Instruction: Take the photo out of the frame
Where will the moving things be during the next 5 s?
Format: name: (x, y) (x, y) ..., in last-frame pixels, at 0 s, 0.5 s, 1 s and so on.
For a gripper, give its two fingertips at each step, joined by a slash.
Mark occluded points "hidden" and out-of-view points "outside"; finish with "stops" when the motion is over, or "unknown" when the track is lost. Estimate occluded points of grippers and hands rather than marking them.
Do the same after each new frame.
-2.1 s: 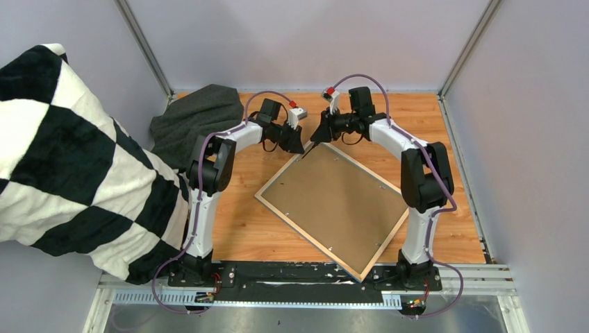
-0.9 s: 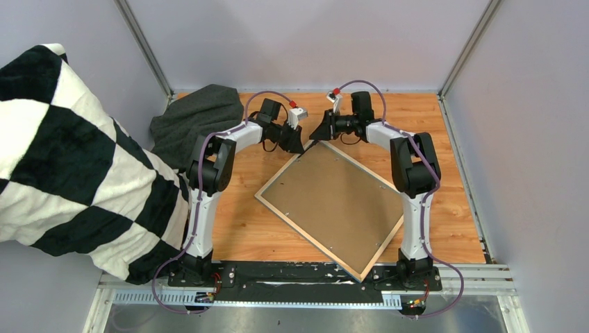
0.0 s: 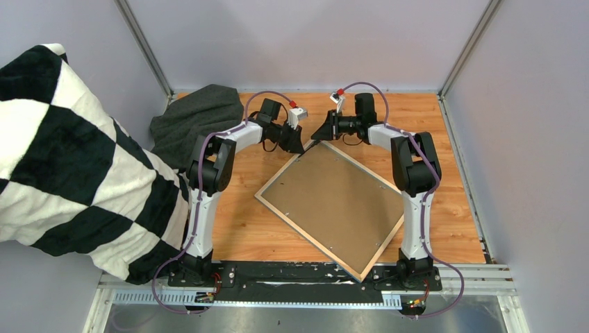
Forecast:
red-handled screwdriver: (314, 143) (314, 143) (314, 144) (314, 144) (314, 145) (316, 147) (317, 149) (316, 148) (314, 147) (312, 147) (303, 160)
robot's right gripper: (312, 137)/(313, 136) (312, 138)/(313, 137) (311, 139)/(312, 139) (310, 139)/(311, 139) (309, 138)/(310, 138) (311, 141)/(312, 141) (314, 144)/(315, 144) (313, 143)/(313, 143) (311, 144)/(311, 143) (309, 144)/(309, 142) (291, 158)/(291, 157)

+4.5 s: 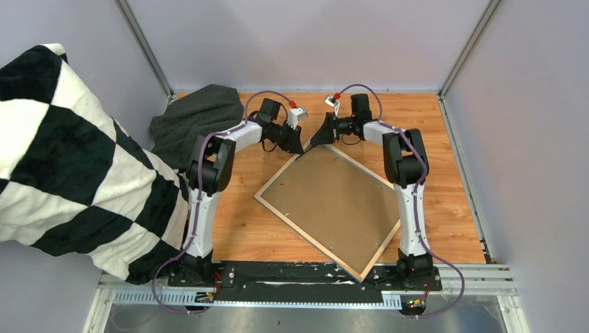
red-handled screwdriver: (312, 146) (303, 159) (295, 172) (311, 152) (328, 147) (336, 153) (337, 153) (338, 153) (329, 149) (321, 145) (319, 144)
robot's left gripper: (302, 153)/(304, 154) (301, 153)/(302, 154) (301, 153)/(303, 154) (303, 151)/(305, 153) (298, 154)/(309, 165) (276, 154)/(289, 168) (264, 176)/(274, 187) (270, 179)/(272, 182) (276, 171)/(277, 173) stops
robot's right gripper: (309, 144)/(309, 142) (292, 156)/(291, 156) (290, 164)/(290, 164) (304, 149)/(304, 150) (325, 142)/(327, 141) (332, 146)/(334, 144) (334, 146)/(336, 144) (334, 146)/(337, 144) (332, 143)/(334, 141) (318, 139)/(319, 136) (315, 139)/(317, 136)

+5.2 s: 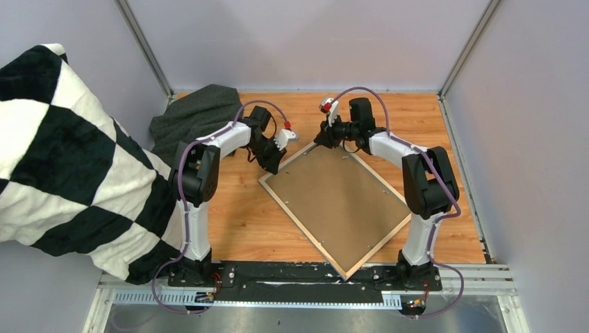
red-handled screwdriver: (318, 144) (314, 145) (313, 148) (315, 145) (317, 141) (316, 142) (315, 143) (313, 144) (315, 146) (358, 161) (390, 185)
robot's right gripper: (314, 141)/(316, 137) (309, 142)/(310, 139) (308, 148)/(309, 144) (311, 141)/(313, 138) (311, 136)/(313, 133) (313, 136)/(315, 132) (310, 138)/(312, 135) (307, 141)/(309, 138) (310, 143)/(312, 139) (342, 143)/(344, 140) (386, 182)/(386, 179)

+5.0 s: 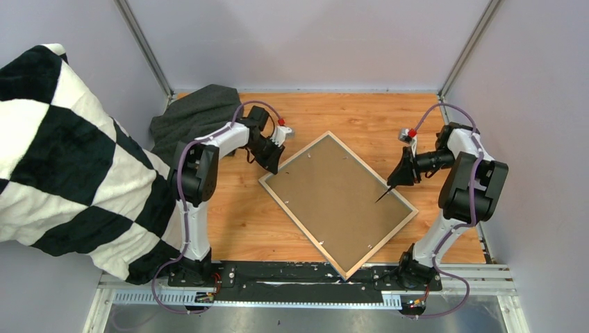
wooden picture frame: (338, 199) (329, 191) (324, 184) (325, 183) (326, 183) (326, 183) (326, 183) (326, 183) (330, 181) stops
robot's left gripper: (274, 171)/(276, 172) (265, 166)/(267, 167) (260, 164)/(262, 165) (262, 163)/(264, 164) (260, 161)/(265, 162) (269, 143)/(276, 165) (291, 191)/(282, 211) (297, 205)/(290, 218) (303, 210)/(301, 213) (307, 210)/(306, 213) (307, 209)/(306, 213)

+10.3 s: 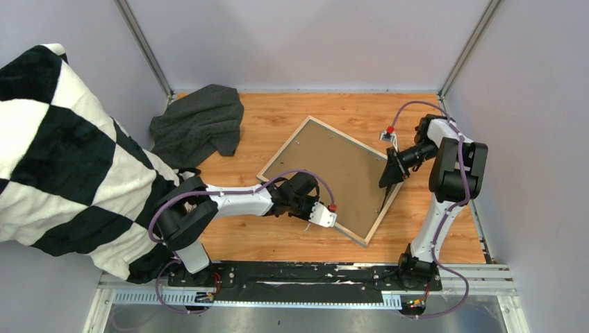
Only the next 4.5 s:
robot's right gripper: (379, 186)/(379, 184) (375, 186)/(375, 184) (371, 187)/(371, 185) (367, 192)/(367, 190) (375, 184)/(376, 182) (379, 168)/(380, 167) (385, 173)/(386, 173) stops

